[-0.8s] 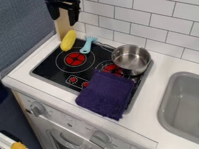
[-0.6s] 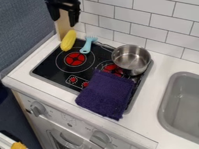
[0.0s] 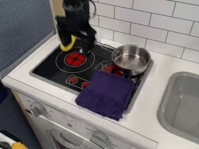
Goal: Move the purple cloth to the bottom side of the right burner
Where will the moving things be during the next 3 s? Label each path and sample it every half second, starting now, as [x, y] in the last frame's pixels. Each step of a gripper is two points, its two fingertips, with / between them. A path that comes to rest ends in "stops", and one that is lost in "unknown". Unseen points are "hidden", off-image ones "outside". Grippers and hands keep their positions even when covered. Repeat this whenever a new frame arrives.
purple cloth: [106, 94] [106, 94] [106, 94] [95, 83] [72, 75] [39, 72] [39, 72]
black robot gripper: [66, 46]/[86, 55] [90, 74]/[110, 85] [100, 86]/[120, 97] [92, 75]/[110, 85] [69, 67]/[86, 76] [36, 60]/[52, 68] [39, 49]/[55, 56]

